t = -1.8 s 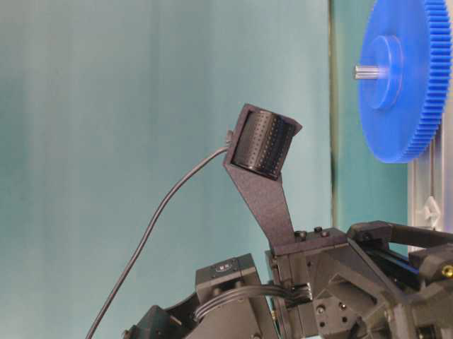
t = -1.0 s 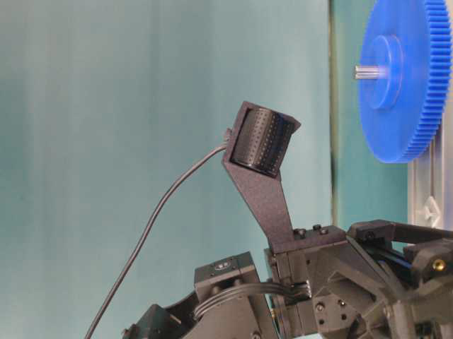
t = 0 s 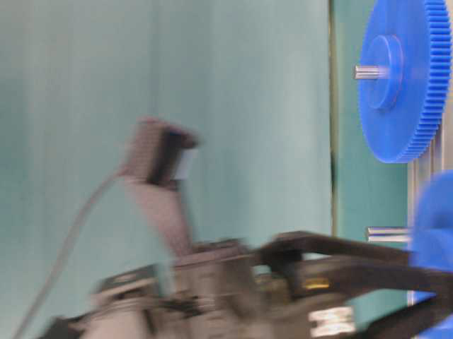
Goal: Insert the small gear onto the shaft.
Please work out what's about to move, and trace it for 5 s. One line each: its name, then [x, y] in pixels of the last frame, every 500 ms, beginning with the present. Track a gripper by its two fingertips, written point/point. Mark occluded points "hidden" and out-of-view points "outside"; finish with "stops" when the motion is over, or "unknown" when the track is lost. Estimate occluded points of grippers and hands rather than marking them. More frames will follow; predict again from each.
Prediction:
small blue gear: [446, 260] [366, 263] [318, 254] [315, 229] [337, 226] [362, 219] [365, 224] [361, 241] [360, 236] [357, 235] [360, 225]
black robot gripper: [452, 288]/[433, 263] [365, 281]/[349, 258] [313, 266]/[300, 246] [312, 237]/[298, 221] [336, 233]/[320, 218] [361, 221]/[345, 207] [363, 227]/[348, 213] [359, 249]/[343, 233] [357, 242]/[342, 228] [355, 239]/[341, 229] [357, 226]/[343, 219]

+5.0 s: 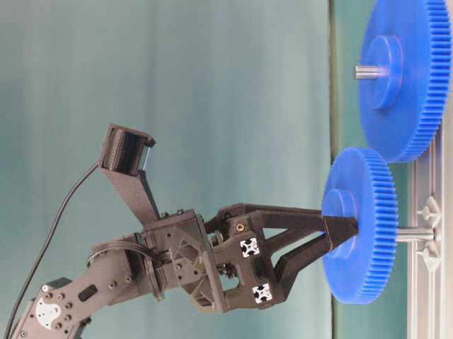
small blue gear: [360, 225] [362, 234] [365, 236] [368, 236] [369, 236] [377, 236] [389, 236] [401, 236] stops
black robot gripper: [357, 226]/[343, 219] [360, 237]/[344, 228] [364, 239]/[346, 230] [366, 239]/[349, 230] [367, 238]/[351, 230] [352, 247]/[336, 238] [327, 262]/[311, 251] [302, 276]/[285, 264] [265, 299]/[252, 283] [227, 321]/[219, 302] [198, 338]/[193, 319]

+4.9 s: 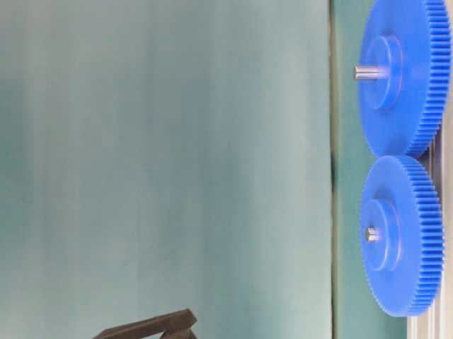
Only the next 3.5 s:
black robot gripper: [197, 338]/[193, 317] [199, 338]/[194, 328] [202, 338]/[197, 337] [203, 338]/[198, 334] outside outside outside outside

